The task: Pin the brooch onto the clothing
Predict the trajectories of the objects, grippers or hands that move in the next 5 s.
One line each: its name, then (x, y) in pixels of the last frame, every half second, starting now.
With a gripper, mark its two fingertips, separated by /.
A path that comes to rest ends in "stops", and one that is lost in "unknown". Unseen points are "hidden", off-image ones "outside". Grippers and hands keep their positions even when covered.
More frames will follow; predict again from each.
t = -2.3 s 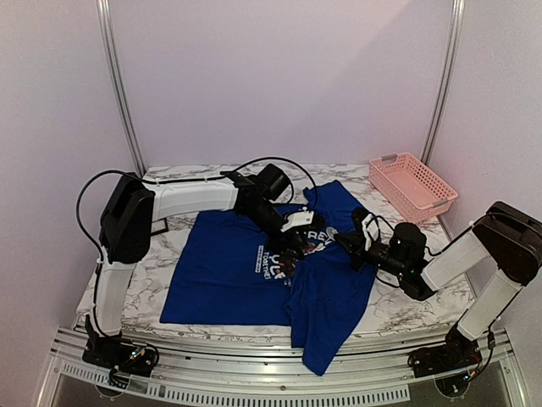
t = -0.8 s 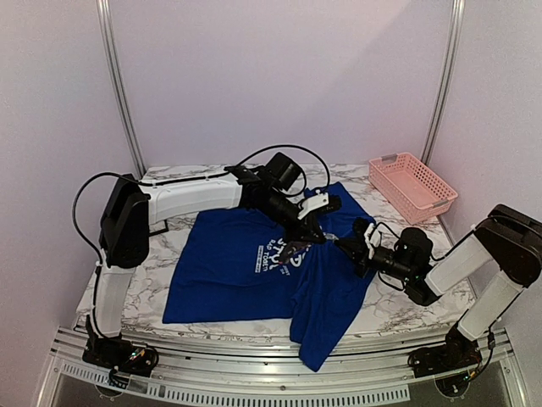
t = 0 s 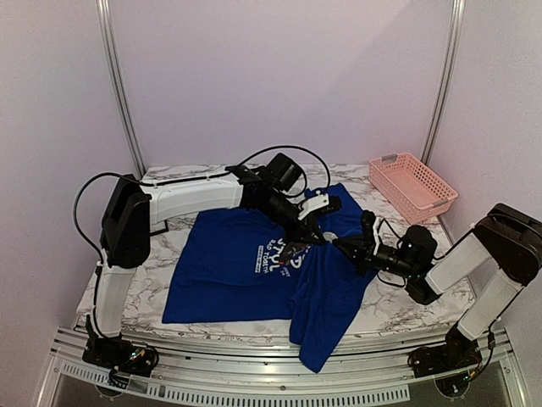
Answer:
round brooch: (329, 237) (327, 237) (326, 238) (322, 239) (320, 239) (317, 238) (316, 237) (317, 234) (317, 233) (317, 232) (322, 226)
robot's left gripper: (324, 244)/(324, 244) (324, 247)/(324, 247) (321, 247)/(321, 258) (305, 233)/(304, 252) (317, 234)/(318, 238) (314, 234)/(316, 242) (309, 239)/(311, 247) (302, 245)/(305, 260) (313, 242)/(315, 251) (317, 249)/(317, 249) (317, 247)/(317, 247)
robot's right gripper: (333, 241)/(333, 241) (330, 242)/(330, 242) (331, 240)/(331, 240) (327, 243)/(327, 242) (324, 237)/(324, 237) (323, 236)/(323, 236) (322, 238)/(322, 238) (323, 236)/(323, 236) (323, 236)/(323, 236) (322, 234)/(322, 234) (328, 227)/(328, 227)

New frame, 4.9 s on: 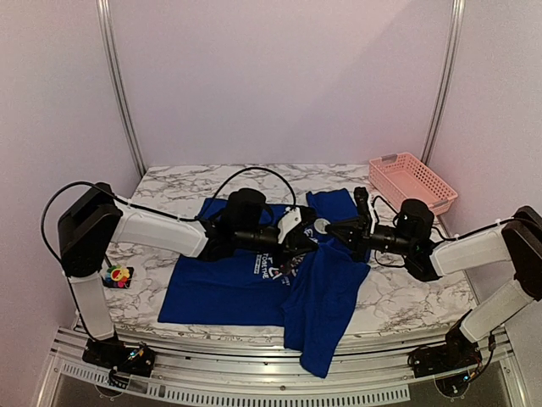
round brooch: (322, 226) (326, 233) (324, 238) (321, 241) (322, 242) (323, 242) (324, 243) (322, 242) stops
robot's right gripper: (326, 227)/(327, 227) (330, 235)/(330, 235) (327, 241)/(327, 240) (324, 243)/(324, 243) (331, 237)/(331, 236) (331, 243)/(331, 242) (328, 246)/(328, 245) stops

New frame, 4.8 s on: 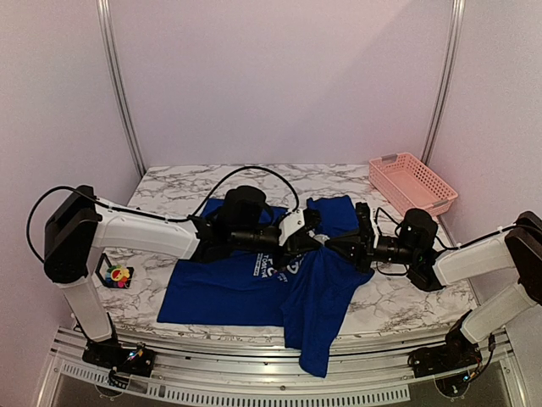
robot's left gripper: (318, 245)/(318, 245) (317, 244)/(317, 244) (314, 248)/(314, 248) (313, 249)/(313, 249) (312, 247)/(312, 247) (310, 248)/(310, 248) (304, 239)/(306, 246) (298, 237)/(300, 254) (307, 237)/(310, 248) (310, 248)/(310, 248) (310, 248)/(310, 248)

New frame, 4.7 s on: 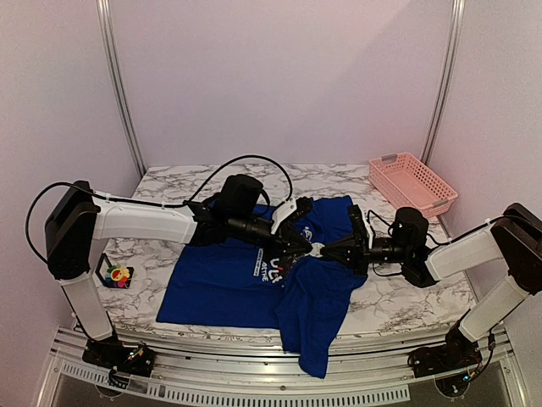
robot's right gripper: (321, 252)/(321, 251) (325, 257)/(328, 245) (317, 269)/(320, 261) (313, 260)/(313, 259) (318, 251)/(318, 251) (321, 255)/(327, 246) (320, 265)/(326, 245) (315, 256)/(317, 244) (313, 250)/(315, 243) (316, 246)/(317, 241) (315, 246)/(316, 242)

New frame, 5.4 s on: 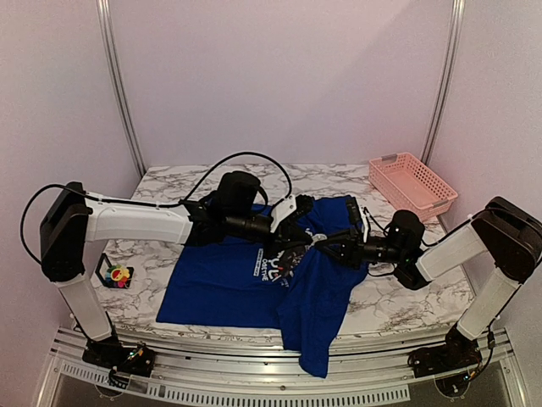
robot's right gripper: (317, 243)/(318, 240) (315, 242)/(315, 240) (318, 242)/(318, 241) (320, 241)/(321, 238) (320, 240)/(320, 238) (320, 239)/(320, 238) (322, 240)/(323, 239) (324, 241)/(325, 239) (324, 240)/(325, 237) (324, 240)/(324, 234) (325, 246)/(325, 233)

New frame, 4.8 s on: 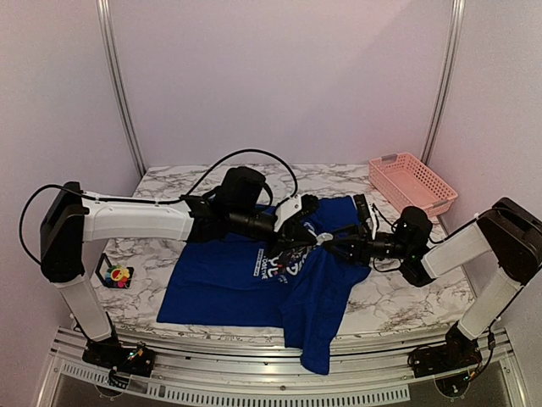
round brooch: (324, 239) (321, 250) (320, 258) (320, 259) (320, 257) (321, 253) (320, 251) (321, 250) (323, 253) (319, 265) (315, 279)
robot's left gripper: (316, 244)/(316, 244) (314, 254)/(314, 254) (312, 262)/(312, 262) (312, 261)/(312, 261) (312, 261)/(312, 261) (312, 258)/(312, 258) (312, 258)/(312, 258) (313, 255)/(313, 255) (315, 256)/(315, 256) (309, 264)/(309, 264) (309, 284)/(297, 301)
robot's right gripper: (325, 243)/(325, 235) (326, 249)/(326, 231) (327, 254)/(328, 228) (315, 267)/(317, 244) (314, 262)/(317, 246) (317, 257)/(320, 245) (315, 256)/(318, 244) (317, 253)/(320, 245) (321, 254)/(324, 244) (335, 244)/(339, 226) (344, 233)/(355, 232)

